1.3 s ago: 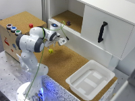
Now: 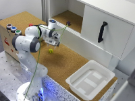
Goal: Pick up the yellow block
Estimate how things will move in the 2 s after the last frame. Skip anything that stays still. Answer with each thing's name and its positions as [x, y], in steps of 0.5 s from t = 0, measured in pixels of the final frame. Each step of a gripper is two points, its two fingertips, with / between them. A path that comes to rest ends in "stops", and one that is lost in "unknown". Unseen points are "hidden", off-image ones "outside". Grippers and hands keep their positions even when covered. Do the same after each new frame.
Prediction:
gripper: [55, 46]/[49, 43] [53, 47]/[48, 44] [52, 49]/[48, 45] [52, 50]/[48, 46] [51, 49]/[49, 47]

